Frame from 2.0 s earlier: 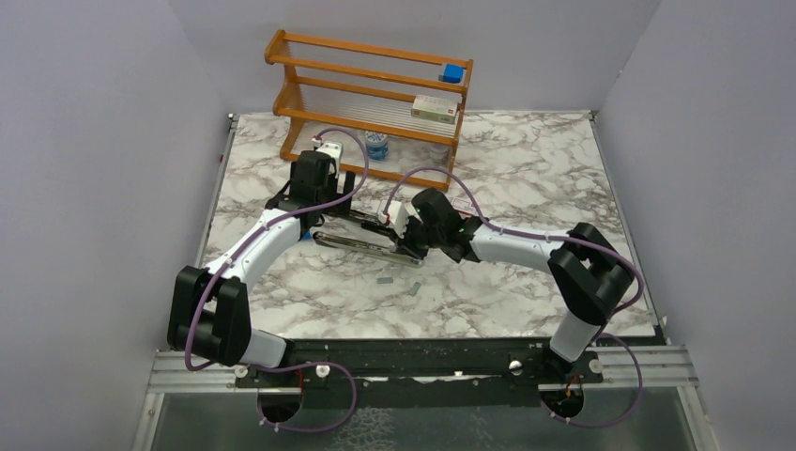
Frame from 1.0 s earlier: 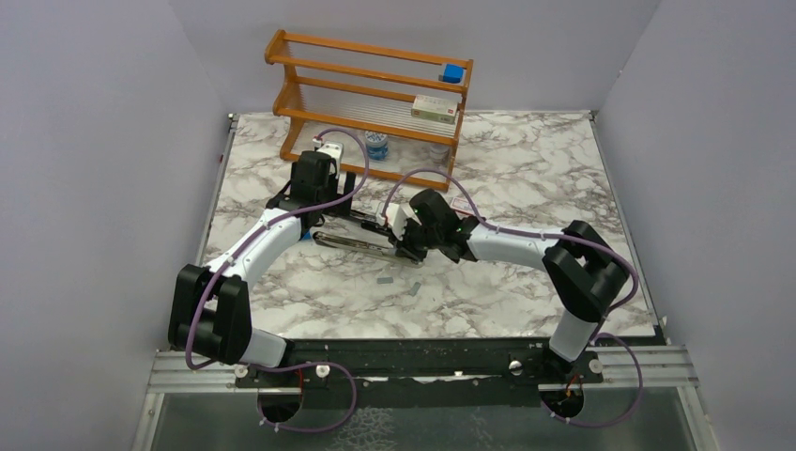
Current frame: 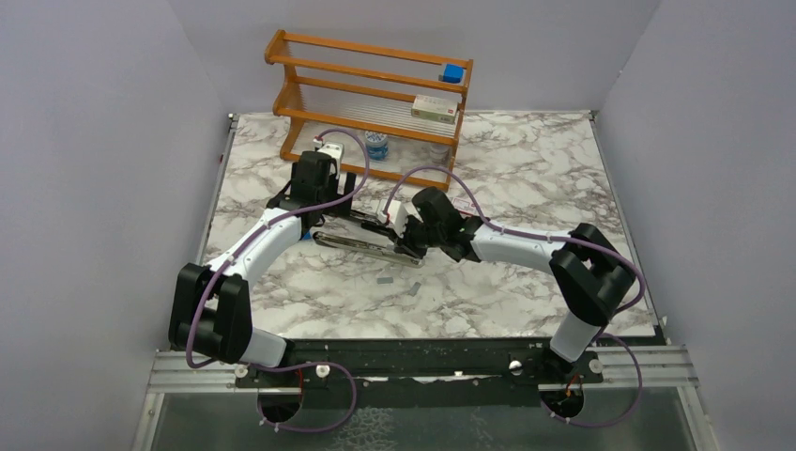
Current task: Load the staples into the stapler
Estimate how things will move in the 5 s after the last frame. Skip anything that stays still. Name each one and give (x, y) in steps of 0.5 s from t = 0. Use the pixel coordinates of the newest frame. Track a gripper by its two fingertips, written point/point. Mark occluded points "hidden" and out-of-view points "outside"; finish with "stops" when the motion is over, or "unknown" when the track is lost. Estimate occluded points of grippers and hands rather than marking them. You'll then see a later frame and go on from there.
robot's right gripper: (395, 249)/(396, 246) (396, 251)/(397, 248) (395, 251)/(396, 248) (398, 253)/(399, 251) (398, 253)/(399, 251) (397, 256)/(399, 249) (389, 244)/(392, 235) (390, 251)/(393, 243) (393, 251)/(397, 243) (398, 252)/(401, 245) (409, 257)/(413, 249)

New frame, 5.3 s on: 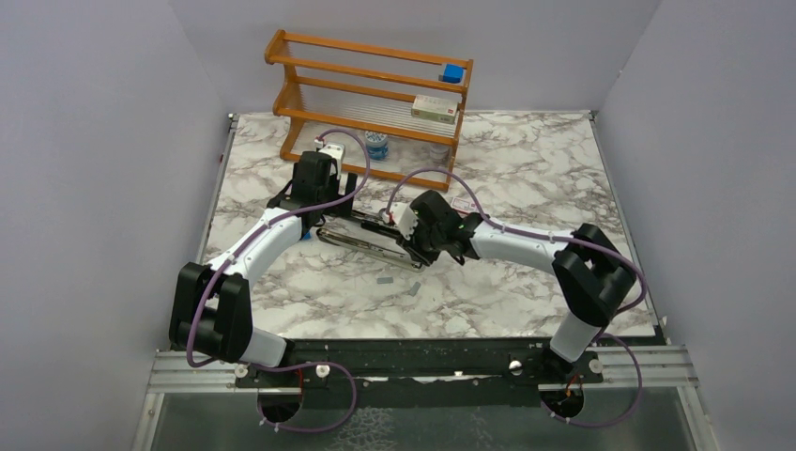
robot's right gripper: (413, 258)/(417, 250) (411, 245)/(415, 236) (390, 282)/(390, 273) (382, 286)/(381, 276) (386, 288)/(384, 277) (386, 286)/(385, 275) (388, 285)/(386, 274) (388, 283)/(387, 276) (386, 280)/(386, 277) (386, 242)/(386, 239) (394, 249)/(395, 246)

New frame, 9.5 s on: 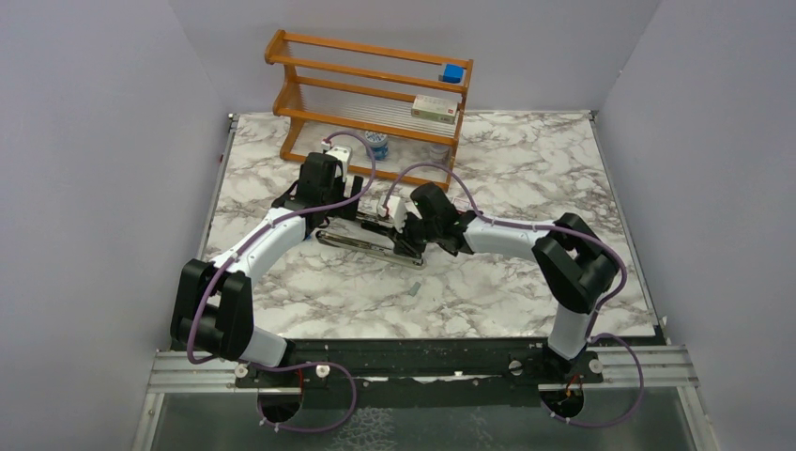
robot's right gripper: (396, 249)/(398, 242) (406, 253)/(408, 246) (415, 250)/(419, 241) (417, 295)/(414, 286) (410, 289)/(406, 282) (402, 274)/(398, 263) (401, 275)/(394, 262) (413, 286)/(405, 275) (417, 291)/(409, 280) (417, 293)/(411, 284) (412, 290)/(411, 287)

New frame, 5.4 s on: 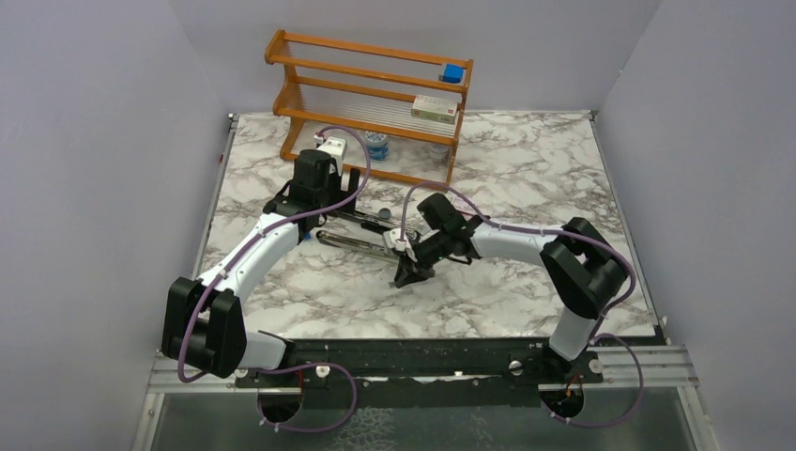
grey staple strip: (396, 284) hidden (367, 280) stops
robot's left gripper: (316, 188)/(351, 195) (303, 186)/(340, 190) stops
robot's right gripper: (396, 285)/(395, 282) (370, 278)/(370, 275) (366, 283)/(367, 278) (364, 282)/(366, 272) (366, 277)/(368, 265) (377, 288)/(379, 274) (371, 295)/(373, 276) (374, 289)/(377, 268) (373, 291)/(373, 275) (369, 287)/(370, 274) (369, 283)/(369, 279)

